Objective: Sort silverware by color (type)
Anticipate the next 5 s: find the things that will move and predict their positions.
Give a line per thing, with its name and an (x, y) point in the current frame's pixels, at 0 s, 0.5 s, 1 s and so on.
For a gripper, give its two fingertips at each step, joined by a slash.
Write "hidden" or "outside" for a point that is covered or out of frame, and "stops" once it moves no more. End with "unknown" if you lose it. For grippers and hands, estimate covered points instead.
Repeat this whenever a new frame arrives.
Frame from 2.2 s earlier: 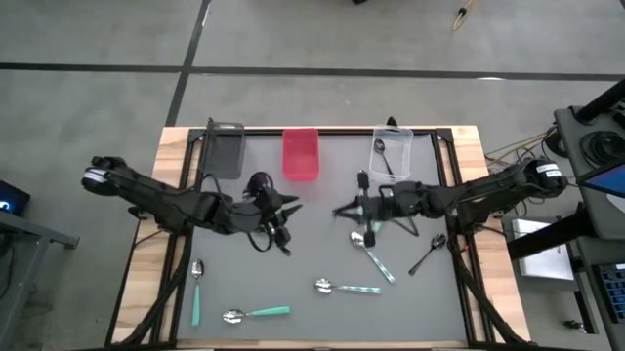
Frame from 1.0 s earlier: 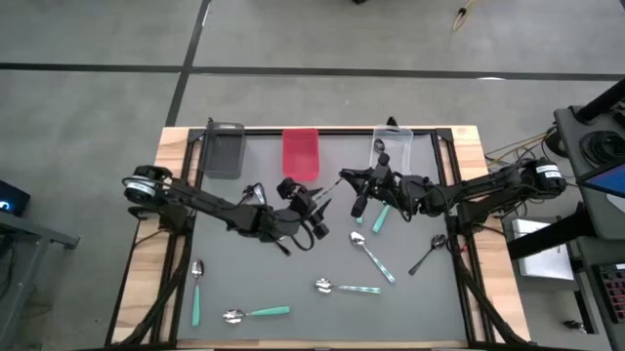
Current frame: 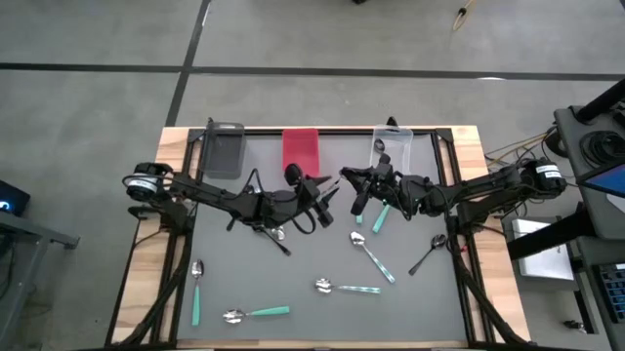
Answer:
spoon with blue-white patterned handle: (330, 188) (330, 188) (330, 188) (330, 188) (331, 188) (329, 187) (307, 172) (265, 159) (226, 148) (215, 149) (213, 154)
robot's left gripper: (332, 177)/(339, 187) (335, 181)/(340, 188) (340, 181)/(345, 188) (338, 180)/(342, 185) (338, 181)/(339, 182) (339, 185)/(339, 186) (311, 172)/(312, 172) (271, 144)/(272, 144) (232, 138)/(232, 138) (222, 139)/(222, 139) (220, 149)/(220, 150)
robot's right gripper: (342, 169)/(342, 169) (342, 169)/(342, 169) (342, 170)/(342, 169) (343, 169)/(343, 168) (343, 169)/(343, 168) (340, 172)/(345, 166) (344, 171)/(351, 162) (349, 169)/(356, 160) stops

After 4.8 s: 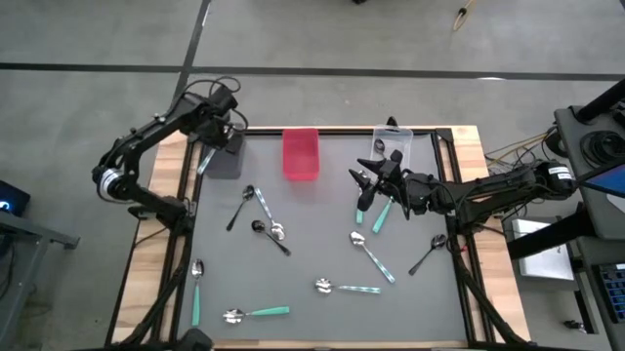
spoon with blue-white patterned handle: (212, 153) (216, 156) (216, 155) (217, 155) (219, 154) (221, 154) (225, 154) hidden (225, 153) stops
robot's left gripper: (218, 146)/(218, 147) (221, 153)/(222, 153) (221, 153)/(222, 153) (220, 148)/(221, 149) (223, 150)/(224, 150) (222, 149)/(224, 150) (223, 146)/(225, 147) (273, 162)/(274, 164) (290, 200)/(291, 202) (290, 196)/(290, 198) (278, 201)/(278, 203)
robot's right gripper: (349, 170)/(356, 161) (349, 170)/(356, 161) (349, 170)/(356, 161) (349, 170)/(356, 161) (349, 170)/(356, 161) (349, 170)/(356, 161) (349, 170)/(356, 161) (349, 174)/(356, 166) (348, 190)/(354, 185) (332, 190)/(340, 185) (354, 206)/(364, 201)

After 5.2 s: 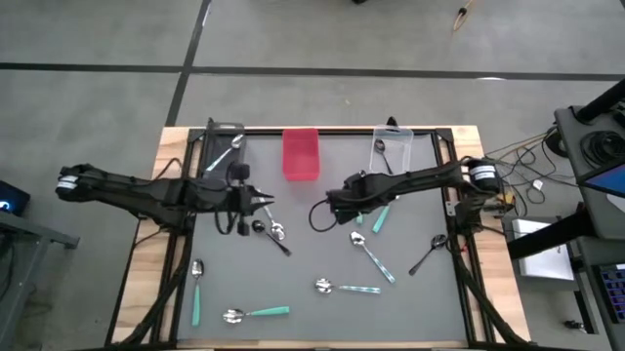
spoon with teal handle: (360, 198) (360, 198) (360, 198) (359, 197) (358, 197) (353, 197) (337, 198) (322, 183) (308, 158) (302, 142) (301, 149)
robot's left gripper: (273, 198)/(273, 200) (264, 193)/(264, 195) stops
robot's right gripper: (356, 206)/(366, 202) (357, 201)/(366, 198) (354, 201)/(362, 198) (354, 200)/(362, 197) (354, 201)/(363, 198) (354, 203)/(356, 203) (339, 205)/(341, 204) (317, 186)/(319, 185) (303, 156)/(304, 155) (304, 145)/(305, 145) (302, 153)/(304, 152)

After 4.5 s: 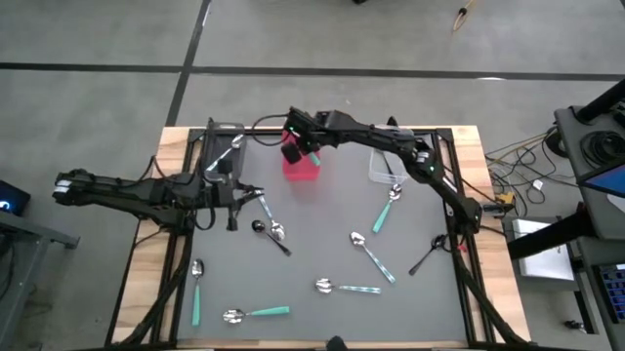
spoon with teal handle: (302, 142) (301, 149) (301, 150) (300, 152) (300, 153) (300, 154) stops
robot's left gripper: (263, 190)/(264, 193) (263, 190)/(263, 192) (263, 190)/(263, 192) (263, 190)/(263, 192) (263, 190)/(263, 192) (263, 190)/(263, 192) (262, 190)/(263, 192) (260, 190)/(261, 192) (260, 197)/(261, 199) (251, 207)/(252, 209) (240, 209)/(240, 209)
robot's right gripper: (304, 145)/(305, 145) (302, 153)/(304, 152) (301, 153)/(303, 152) (300, 155)/(302, 154) (301, 156)/(303, 155) (300, 156)/(304, 153) (306, 158)/(310, 154) (317, 199)/(320, 194) (335, 210)/(336, 205) (346, 212)/(348, 208) (345, 212)/(347, 209)

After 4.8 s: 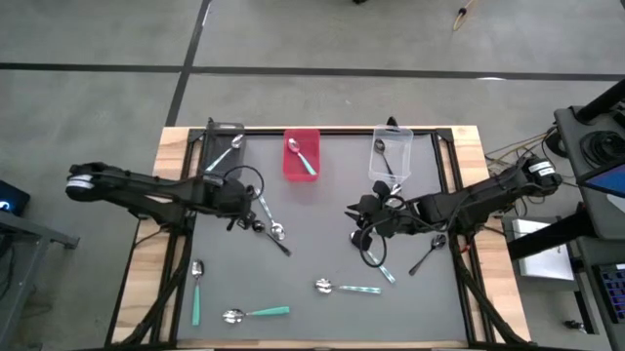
small black spoon: (240, 208) (240, 208) (240, 208) (240, 208) (241, 208) (247, 209) (274, 207) (290, 205) stops
robot's left gripper: (239, 207)/(240, 208) (237, 207)/(240, 209) (238, 205)/(243, 209) (240, 206)/(244, 209) (242, 208)/(243, 209) (249, 208)/(249, 208) (286, 200)/(286, 200) (289, 200)/(289, 200) stops
robot's right gripper: (345, 212)/(347, 209) (346, 213)/(347, 209) (346, 212)/(347, 209) (345, 212)/(347, 209) (346, 212)/(347, 209) (340, 214)/(342, 211) (315, 210)/(317, 207) (314, 203)/(316, 200) (307, 204)/(314, 195) (301, 195)/(308, 185) (302, 189)/(302, 189)

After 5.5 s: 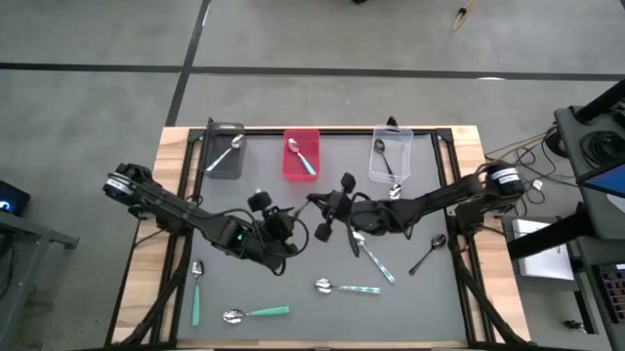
small black spoon: (302, 209) (326, 219) (327, 222) (327, 222) (327, 222) (327, 222) (327, 220) (325, 212) (322, 201) (320, 195) (320, 195)
robot's left gripper: (295, 208)/(298, 214) (309, 226)/(311, 236) (315, 215)/(317, 225) (318, 215)/(320, 224) (327, 219)/(329, 227) (329, 221)/(329, 221) (329, 218)/(329, 218) (323, 204)/(323, 204) (317, 187)/(317, 187) stops
robot's right gripper: (309, 195)/(309, 195) (322, 214)/(322, 214) (321, 217)/(321, 216) (321, 217)/(321, 216) (321, 217)/(321, 217) (321, 217)/(321, 217) (319, 219)/(321, 209) (335, 207)/(338, 196) (327, 205)/(332, 197) (320, 200)/(324, 195) (318, 194)/(321, 191)

